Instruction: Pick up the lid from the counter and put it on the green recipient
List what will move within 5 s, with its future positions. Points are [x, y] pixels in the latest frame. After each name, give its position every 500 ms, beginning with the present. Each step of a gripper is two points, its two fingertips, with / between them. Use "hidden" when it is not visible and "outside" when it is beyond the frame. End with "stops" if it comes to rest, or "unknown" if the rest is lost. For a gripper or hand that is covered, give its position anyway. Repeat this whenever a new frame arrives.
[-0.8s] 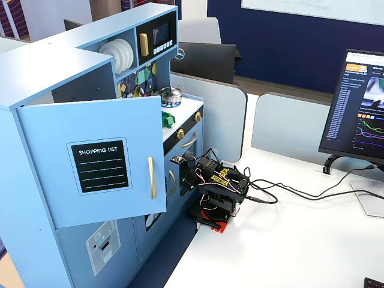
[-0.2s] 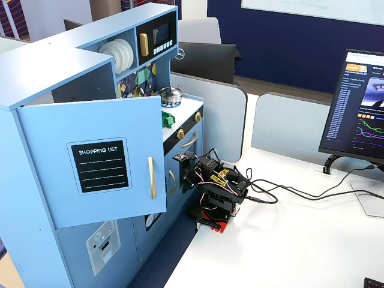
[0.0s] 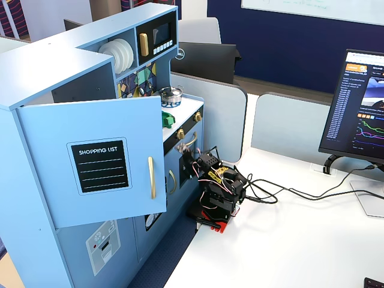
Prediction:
green lid: [164, 119] [164, 119] [164, 119] [164, 119] [164, 119] [163, 119] [158, 108] [143, 103] hidden hidden hidden
black robot gripper: [180, 185]/[182, 183] [171, 151]/[174, 149] [164, 130]/[167, 127] [159, 126]/[166, 123] [158, 124]/[168, 120] [159, 123]/[166, 119] [154, 112]/[161, 109] [143, 107]/[149, 104] [132, 111]/[138, 108] [131, 116]/[137, 113] [130, 119]/[136, 115]

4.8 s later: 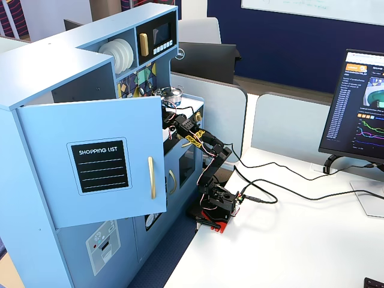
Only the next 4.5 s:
black robot gripper: [130, 119]/[136, 115] [130, 119]/[137, 115] [130, 119]/[137, 114] [130, 119]/[138, 114] [129, 119]/[139, 113] [130, 119]/[140, 113] [143, 120]/[151, 114] [164, 143]/[169, 136] [177, 181]/[180, 178] [181, 196]/[184, 194]

